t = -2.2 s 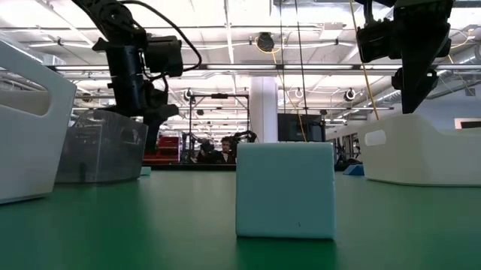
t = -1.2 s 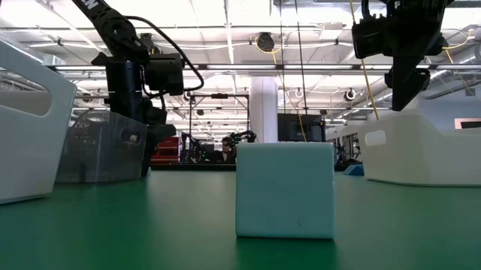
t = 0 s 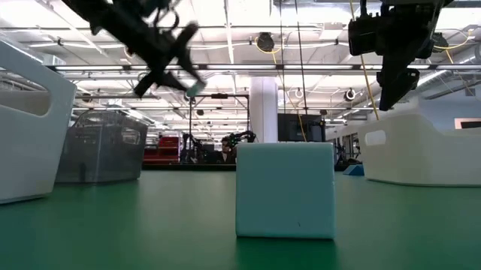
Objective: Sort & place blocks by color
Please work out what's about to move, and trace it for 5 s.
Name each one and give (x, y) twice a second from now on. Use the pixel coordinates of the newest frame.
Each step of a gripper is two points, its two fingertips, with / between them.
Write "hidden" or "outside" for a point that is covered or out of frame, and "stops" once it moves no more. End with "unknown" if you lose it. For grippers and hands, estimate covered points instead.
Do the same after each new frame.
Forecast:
teal rectangular block: (195, 89) (219, 22) (200, 20) (156, 40) (94, 91) (65, 121) hidden hidden hidden hidden hidden
robot's left gripper: (196, 94)/(203, 87) (221, 27)/(224, 15) (224, 12)/outside (154, 57)/(161, 38) (84, 110)/(96, 99) (69, 130)/(81, 126) (75, 132)/(94, 127) (70, 134)/(102, 124) (142, 79)/(161, 52) (162, 31)/(170, 1) (160, 27)/outside
robot's right gripper: (381, 87)/(382, 108) (354, 77)/(358, 100) (341, 74)/(346, 96) (325, 80)/(333, 92) (328, 100)/(340, 104) (348, 133)/(360, 133) (350, 153)/(364, 155) (348, 152)/(350, 147) (349, 153)/(351, 150) (351, 156)/(353, 155) (340, 150)/(351, 153)

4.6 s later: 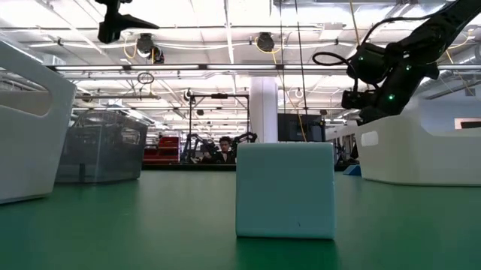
blue block: hidden hidden hidden hidden hidden (311, 119) (285, 71) (267, 35) (263, 19) (262, 7) (266, 4)
robot's left gripper: (160, 27)/outside (159, 30)/(166, 4) (157, 39)/(165, 18) (161, 26)/(167, 6) (156, 22)/(165, 5) (174, 54)/(184, 44) (212, 55)/(214, 49) (226, 29)/(227, 24) (252, 10)/(252, 1) outside outside
robot's right gripper: (350, 157)/(353, 156) (337, 146)/(353, 153) (348, 160)/(371, 164) (353, 173)/(374, 176) (356, 172)/(365, 174) (299, 101)/(303, 109) (281, 61)/(282, 72) (265, 29)/(265, 41) (263, 11)/(263, 25) outside/(264, 10) outside/(266, 6)

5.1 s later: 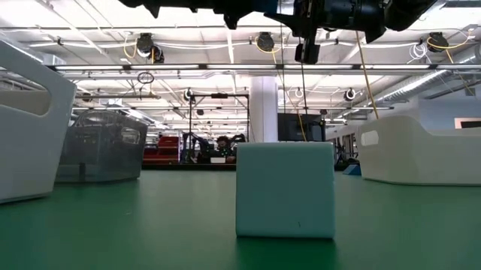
blue block: (266, 4) (268, 1) (268, 1) (267, 4) (252, 6) hidden hidden hidden hidden hidden hidden
robot's left gripper: outside (274, 5)/outside outside (272, 9)/(272, 3) (217, 21)/(216, 13) outside outside outside outside (115, 4)/outside (151, 25)/(151, 9)
robot's right gripper: outside/(266, 6) outside/(269, 1) outside/(269, 5) outside/(278, 33) (304, 47)/(309, 74) (340, 109)/(349, 119) (346, 118)/(354, 126) (360, 145)/(368, 151) (345, 137)/(352, 144) (350, 150)/(351, 148) (344, 152)/(350, 152)

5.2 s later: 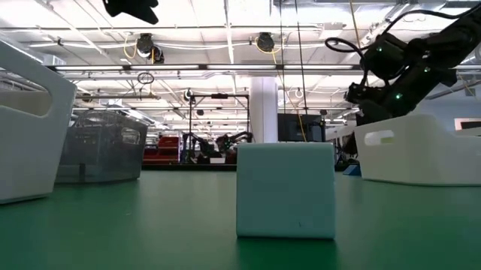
small teal cube: hidden hidden hidden hidden hidden hidden hidden hidden (241, 86) (251, 59) (254, 38)
robot's left gripper: (157, 23)/(157, 8) (167, 37)/(167, 28) (177, 58)/(182, 56) (175, 64)/(183, 62) (168, 69)/(176, 68) (160, 75)/(168, 75) (157, 77)/(165, 77) (157, 77)/(165, 77) (158, 80)/(167, 77) (200, 44)/(206, 29) (231, 33)/(237, 13)
robot's right gripper: (343, 150)/(348, 152) (312, 106)/(323, 117) (304, 95)/(315, 108) (272, 103)/(285, 114) (252, 136)/(267, 143) (237, 153)/(253, 158) (234, 164)/(250, 167) (239, 165)/(245, 166) (232, 114)/(237, 118) (249, 47)/(253, 51) (247, 30)/(250, 33)

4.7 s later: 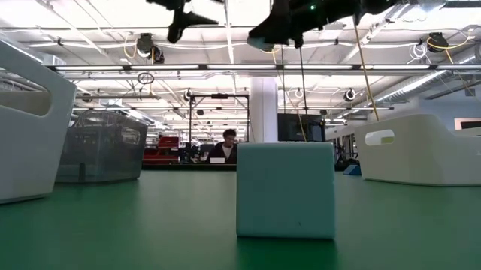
small teal cube: (257, 41) (253, 35) (253, 35) (256, 35) (256, 39) (254, 38) (254, 38) (257, 30) (264, 2) hidden hidden
robot's left gripper: (217, 24)/(222, 5) (238, 45)/(247, 22) (247, 40)/(257, 15) (255, 44)/(263, 24) (255, 46)/(264, 27) (256, 47)/(266, 23) (256, 46)/(263, 30) (256, 46)/(263, 30) outside outside outside
robot's right gripper: (251, 35)/(254, 39) (247, 30)/(249, 32) (247, 28)/(248, 31) (248, 30)/(249, 33) (250, 38)/(252, 40) (249, 36)/(251, 38) (249, 34)/(250, 36) (260, 35)/(262, 43) (294, 48)/(298, 56) (305, 75)/(310, 80) (296, 79)/(301, 84)

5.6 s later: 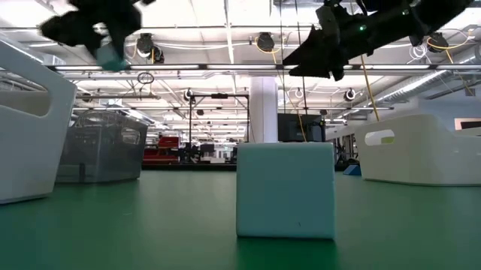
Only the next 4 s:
small teal cube: (111, 57) (100, 88) (88, 118) (81, 137) hidden hidden hidden hidden hidden
blue wedge block: (355, 170) (355, 170) (355, 170) (355, 170) (355, 170) (355, 170) (355, 170) (354, 170) (346, 157)
robot's left gripper: (111, 68)/(125, 60) (75, 99)/(91, 98) (76, 126)/(97, 124) (76, 139)/(86, 138) (119, 102)/(135, 94) (171, 54)/(186, 40) (171, 55)/(187, 41) (172, 55)/(186, 42) (176, 55)/(191, 42)
robot's right gripper: (283, 63)/(289, 72) (287, 65)/(293, 75) (324, 138)/(333, 140) (339, 151)/(346, 153) (343, 138)/(347, 138) (354, 155)/(351, 151) (354, 172)/(348, 167) (354, 180)/(350, 177) (340, 155)/(340, 154)

